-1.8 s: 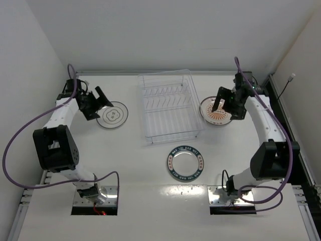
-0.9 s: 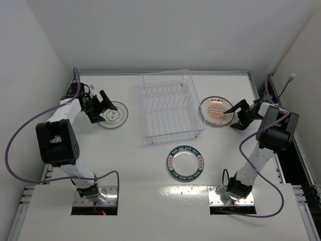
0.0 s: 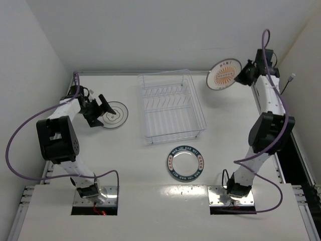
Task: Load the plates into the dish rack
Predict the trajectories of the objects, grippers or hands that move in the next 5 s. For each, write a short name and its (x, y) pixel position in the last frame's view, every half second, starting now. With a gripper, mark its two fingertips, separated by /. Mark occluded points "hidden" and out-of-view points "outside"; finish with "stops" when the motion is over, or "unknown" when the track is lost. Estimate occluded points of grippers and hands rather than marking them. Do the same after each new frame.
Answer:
orange sunburst plate: (224, 74) (194, 71) (192, 80) (189, 86) (186, 88) stops
white plate with thin dark rings: (112, 115) (112, 115) (112, 115) (112, 115) (111, 115) (110, 115) (110, 115) (111, 114) (113, 107) (124, 96) (139, 87)
robot's left gripper: (104, 124)/(115, 114) (103, 124)/(114, 114) (103, 125)/(114, 115) (103, 126)/(115, 116) (107, 127)/(117, 117) (109, 127)/(117, 117) (96, 123)/(105, 113) (100, 130)/(105, 121) (108, 120)/(108, 120) (116, 97)/(116, 97) (129, 96)/(129, 96)
robot's right gripper: (235, 79)/(235, 79) (206, 69)/(206, 69) (204, 76)/(204, 76) (193, 83)/(193, 83) (186, 90)/(193, 89) (191, 79)/(200, 79) (189, 80)/(198, 80) (191, 80)/(200, 80) (191, 80)/(200, 81) (164, 80)/(168, 82) (156, 89)/(160, 93)

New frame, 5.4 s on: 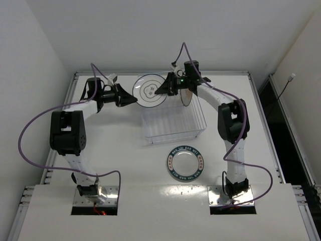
white plate with thin dark rings: (150, 90) (173, 70) (182, 81) (184, 88) stops
plate with green lettered rim: (186, 163) (186, 163) (186, 163) (186, 163) (186, 163) (186, 163) (186, 163) (185, 161) (186, 145) (189, 112) (188, 85)
robot's left gripper: (138, 99)/(138, 99) (124, 106)/(128, 96) (122, 110)/(126, 100) (120, 113)/(125, 102) (118, 114)/(123, 104) (117, 115)/(121, 105) (117, 119)/(121, 108) (118, 124)/(122, 113) (119, 122)/(122, 111) (119, 120)/(122, 109) (119, 125)/(123, 114)
robot's right gripper: (156, 94)/(156, 94) (177, 73)/(178, 73) (187, 80)/(187, 80) (187, 88)/(187, 88) (182, 91)/(190, 90) (207, 105)/(222, 108) (197, 164)/(205, 168) (197, 168)/(197, 168) (202, 148)/(202, 148) (208, 106)/(208, 106) (197, 79)/(197, 79)

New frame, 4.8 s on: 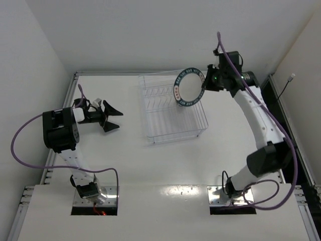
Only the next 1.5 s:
plate with green lettered rim: (190, 87) (185, 79) (180, 90) (179, 90)
robot's right gripper: (202, 86)/(202, 86) (193, 76)/(193, 76) (185, 87)/(185, 87) (180, 80)/(198, 77)

